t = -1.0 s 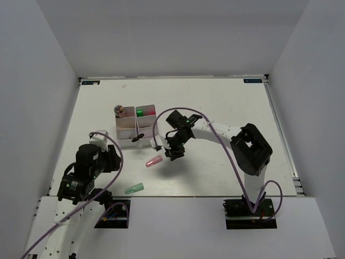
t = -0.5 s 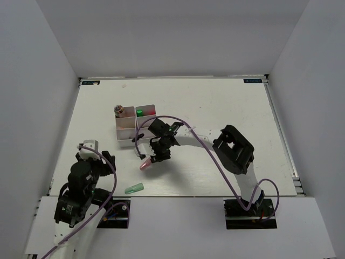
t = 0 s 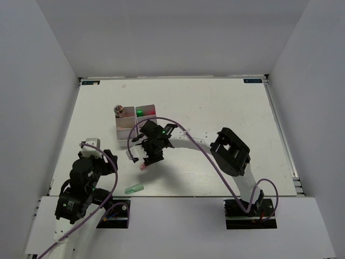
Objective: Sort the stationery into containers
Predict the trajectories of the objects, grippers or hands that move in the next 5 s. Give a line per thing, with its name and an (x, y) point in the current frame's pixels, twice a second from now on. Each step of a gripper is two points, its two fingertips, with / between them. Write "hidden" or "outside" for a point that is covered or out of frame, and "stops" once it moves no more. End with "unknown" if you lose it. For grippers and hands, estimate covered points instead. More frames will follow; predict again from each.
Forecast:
pink translucent correction tape: (147, 164) (149, 166) (152, 169) (154, 170) hidden hidden (152, 133) (152, 133) hidden (151, 135) (150, 135)
robot's left gripper: (101, 156)/(116, 156) (101, 157)/(117, 157) (101, 159)/(116, 158) (101, 160)/(116, 159) (103, 161)/(118, 160) (105, 161)/(119, 160) (105, 162)/(120, 161) (105, 162)/(120, 161) (106, 162)/(121, 162) (126, 166)/(126, 166) (131, 180)/(145, 182)
robot's right gripper: (152, 162)/(147, 152) (151, 163)/(147, 158) (158, 169)/(155, 167) (164, 169)/(162, 165) (168, 148)/(166, 144) (157, 124)/(156, 120) (156, 127)/(155, 123) (155, 131)/(154, 127) (153, 134)/(151, 128) (160, 124)/(160, 123) (190, 155)/(192, 140)

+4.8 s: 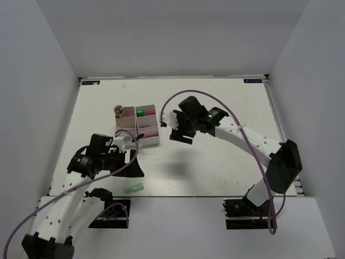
green translucent correction tape: (134, 188) (134, 188) (134, 188) (134, 188) (133, 188) (142, 173) hidden hidden hidden hidden hidden
robot's left gripper: (130, 173)/(143, 175) (134, 179)/(146, 189) (135, 177)/(139, 187) (138, 177)/(142, 188) (137, 183)/(140, 190) (141, 178)/(144, 182) (157, 135)/(161, 138) (155, 116)/(160, 118) (149, 121)/(154, 122) (142, 122)/(154, 125) (145, 119)/(162, 125)
robot's right gripper: (180, 140)/(182, 125) (192, 155)/(196, 141) (199, 148)/(204, 134) (202, 145)/(207, 133) (203, 145)/(209, 133) (204, 144)/(211, 132) (206, 141)/(206, 141) (205, 142)/(205, 142) (206, 141)/(206, 141) (205, 143)/(208, 139) (204, 144)/(214, 133)

